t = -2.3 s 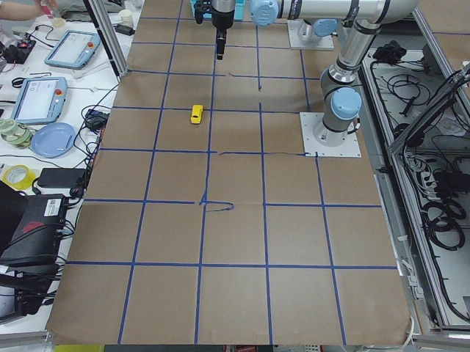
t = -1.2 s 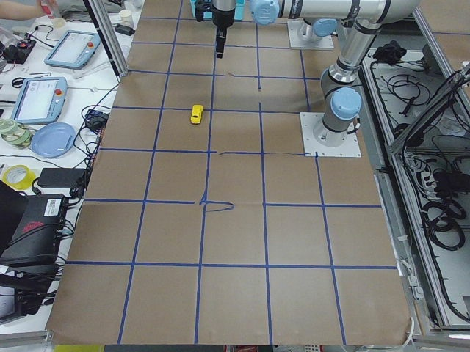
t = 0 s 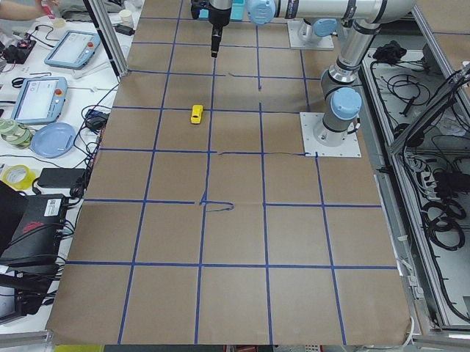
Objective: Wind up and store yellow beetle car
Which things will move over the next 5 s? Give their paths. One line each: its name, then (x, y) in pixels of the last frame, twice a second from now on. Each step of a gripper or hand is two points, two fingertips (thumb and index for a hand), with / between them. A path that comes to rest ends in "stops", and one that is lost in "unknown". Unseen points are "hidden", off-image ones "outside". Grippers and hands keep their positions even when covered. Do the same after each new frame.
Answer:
human hand: (48, 9)/(54, 12) (14, 10)/(18, 14) (6, 10)/(9, 14) (7, 10)/(10, 15) (6, 10)/(10, 15) (6, 10)/(9, 14) (6, 10)/(9, 14) (7, 10)/(11, 15) (9, 10)/(13, 15) (12, 32)/(21, 32) (15, 41)/(26, 39)
robot's left gripper: (214, 57)/(216, 42) (212, 56)/(215, 41) (218, 54)/(219, 39) (220, 61)/(223, 47) (218, 73)/(227, 60) (204, 82)/(221, 74) (189, 92)/(208, 92) (183, 102)/(202, 104) (183, 108)/(201, 110) (186, 110)/(204, 111) (189, 111)/(205, 112)

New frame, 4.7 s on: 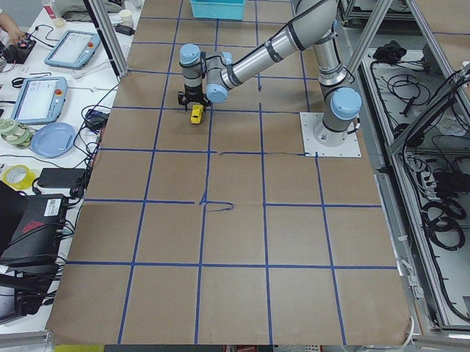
yellow beetle toy car: (197, 114) (196, 115) (195, 116) (195, 125) (194, 136) (194, 144) (194, 147) (195, 138) (200, 112) (205, 82) hidden
robot's left gripper: (188, 111)/(205, 111) (190, 111)/(204, 112) (192, 112)/(200, 113) (190, 123)/(198, 123) (190, 134)/(198, 134) (191, 142)/(199, 142) (189, 147)/(198, 147) (183, 146)/(200, 147) (182, 144)/(200, 145) (183, 141)/(201, 141) (186, 122)/(204, 122)

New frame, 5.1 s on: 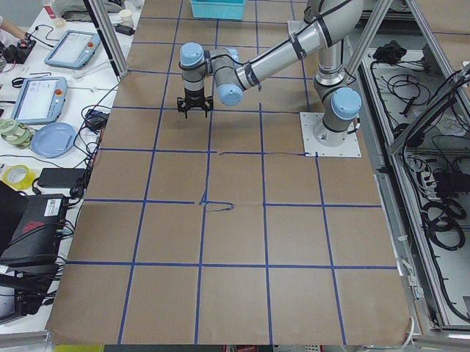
yellow beetle toy car: hidden hidden (207, 67) (207, 67) (207, 67) (207, 66) (207, 63) (204, 47) (200, 23) hidden hidden
robot's left gripper: (188, 119)/(205, 117) (196, 97)/(213, 92) (203, 84)/(216, 75) (209, 72)/(216, 61) (215, 66)/(218, 53) (217, 67)/(218, 54) (219, 62)/(220, 47) stops
robot's right gripper: outside outside (213, 15)/(206, 7) (208, 38)/(195, 33) (211, 57)/(195, 56) (214, 67)/(198, 67) (212, 70)/(204, 70) (209, 55)/(200, 55) (205, 16)/(197, 15) outside outside

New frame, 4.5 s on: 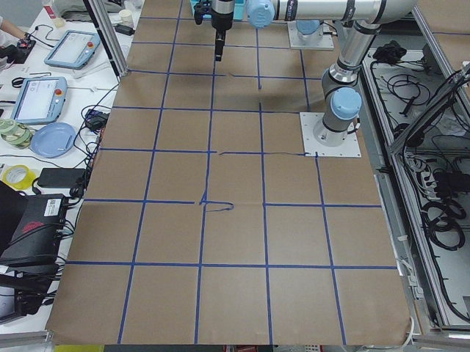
robot's right gripper: outside (221, 0)/(214, 0) (224, 7)/(217, 8) outside outside outside outside outside outside stops

